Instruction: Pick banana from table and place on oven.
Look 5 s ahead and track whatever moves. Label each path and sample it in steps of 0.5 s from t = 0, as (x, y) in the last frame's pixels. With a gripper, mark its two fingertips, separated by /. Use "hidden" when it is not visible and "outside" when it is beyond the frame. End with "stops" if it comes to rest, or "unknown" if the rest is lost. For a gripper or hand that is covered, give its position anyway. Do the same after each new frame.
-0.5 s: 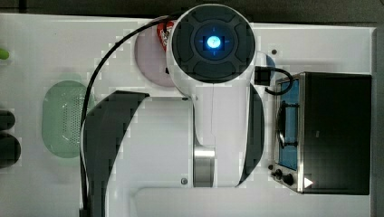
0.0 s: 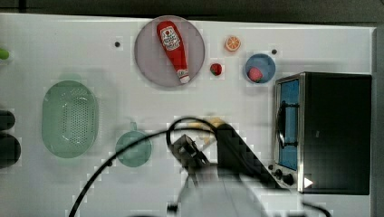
peeled toy banana: (209, 128) (209, 128) (209, 128) (209, 128) (209, 128) (209, 128) (211, 126) (216, 117) (253, 115) (304, 128) (333, 144)
gripper: (222, 188)/(192, 150) (226, 152)/(200, 117) (216, 147)/(198, 123) (221, 139)/(206, 117) (223, 138)/(209, 117) (214, 135)/(208, 125) (215, 136)/(210, 128) (226, 125)/(219, 114) (268, 112)/(260, 99) (327, 138)/(319, 125) (351, 154)/(342, 142)

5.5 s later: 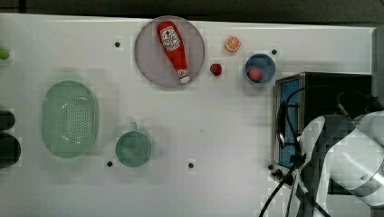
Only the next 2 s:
gripper: (342, 148)/(329, 132) (350, 146)/(327, 121) (308, 135)/(282, 111) (190, 145)/(154, 116) (192, 156)/(158, 119)

